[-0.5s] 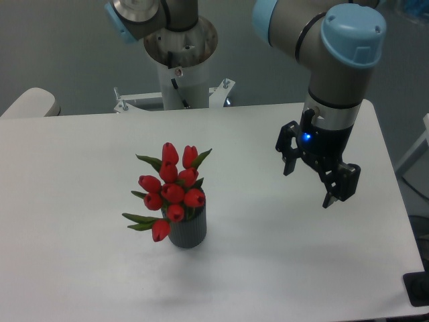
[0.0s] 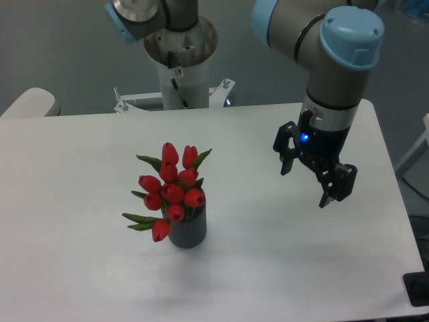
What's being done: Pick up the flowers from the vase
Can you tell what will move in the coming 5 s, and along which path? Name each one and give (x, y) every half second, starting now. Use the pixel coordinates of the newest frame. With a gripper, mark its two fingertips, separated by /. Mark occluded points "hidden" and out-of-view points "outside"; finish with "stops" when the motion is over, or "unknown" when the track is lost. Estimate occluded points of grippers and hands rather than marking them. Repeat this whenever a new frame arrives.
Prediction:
gripper: (323, 203)/(287, 174) (313, 202)/(278, 173) (294, 200)/(259, 171) (268, 197)/(235, 168) (241, 196)/(210, 168) (199, 202)/(171, 172) (193, 203)/(166, 173) (200, 205)/(173, 175) (195, 208)/(168, 177) (192, 209)/(166, 179) (197, 212)/(170, 181)

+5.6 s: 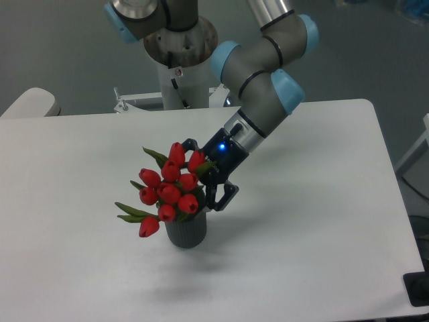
red tulip bouquet: (168, 190) (167, 189) (166, 189) (171, 188) (176, 182) (177, 171) (182, 159) (193, 144) (231, 150) (311, 192) (324, 201)
gripper: (194, 215)/(167, 184) (187, 214)/(165, 188) (179, 211)/(169, 199) (181, 209)/(171, 199) (188, 203)/(178, 192) (188, 190)/(176, 179) (187, 183)/(174, 172) (197, 172)/(181, 160) (222, 169)/(205, 158) (308, 218)/(290, 209) (327, 234)/(309, 225)

